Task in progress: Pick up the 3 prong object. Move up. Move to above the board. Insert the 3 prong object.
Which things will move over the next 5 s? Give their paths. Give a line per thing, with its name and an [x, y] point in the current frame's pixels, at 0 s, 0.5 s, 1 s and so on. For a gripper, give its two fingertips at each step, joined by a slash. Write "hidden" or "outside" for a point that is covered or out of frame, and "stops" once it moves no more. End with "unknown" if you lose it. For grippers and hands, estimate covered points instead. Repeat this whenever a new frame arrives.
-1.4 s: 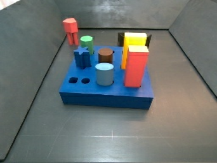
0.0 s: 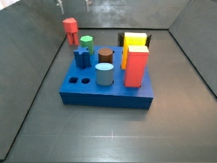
red three-prong object: [71, 31] [71, 31] [71, 31] [72, 31] [73, 30] [74, 26] [74, 20] [75, 13] [77, 7] [80, 1] hidden
gripper: [87, 12]/[66, 14] [81, 17]/[61, 20] [83, 24]/[63, 27] [83, 25]/[63, 28] [78, 25]/[69, 27] [78, 25]/[69, 26] [78, 22]/[70, 23] [78, 9]/[68, 11] outside outside outside

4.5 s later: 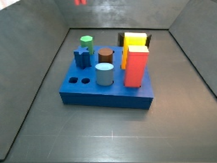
red three-prong object: [80, 1] hidden hidden [94, 0] [101, 1] [104, 2] [109, 9] [110, 18] [110, 26] [109, 32] [108, 36]
gripper: outside outside outside outside outside outside outside [117, 13]/[106, 10] [115, 25]/[105, 22] [114, 28]/[104, 25] [113, 33]/[104, 30]

